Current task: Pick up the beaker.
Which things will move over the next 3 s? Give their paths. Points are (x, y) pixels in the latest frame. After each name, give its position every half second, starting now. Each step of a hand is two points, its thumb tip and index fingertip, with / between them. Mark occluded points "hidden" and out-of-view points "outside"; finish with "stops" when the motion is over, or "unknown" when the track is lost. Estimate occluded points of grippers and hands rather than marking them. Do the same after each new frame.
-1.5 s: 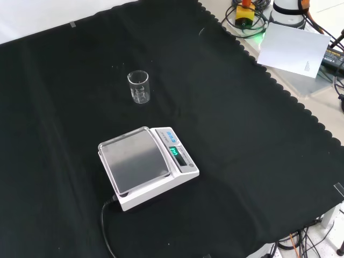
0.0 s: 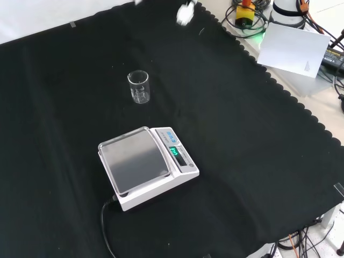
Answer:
white robot hand: (183, 24)/(137, 4) (167, 51)/(124, 40) (162, 60)/(119, 50) (159, 73)/(117, 66) (158, 88)/(118, 85) (156, 89)/(125, 87) (154, 91)/(131, 89)

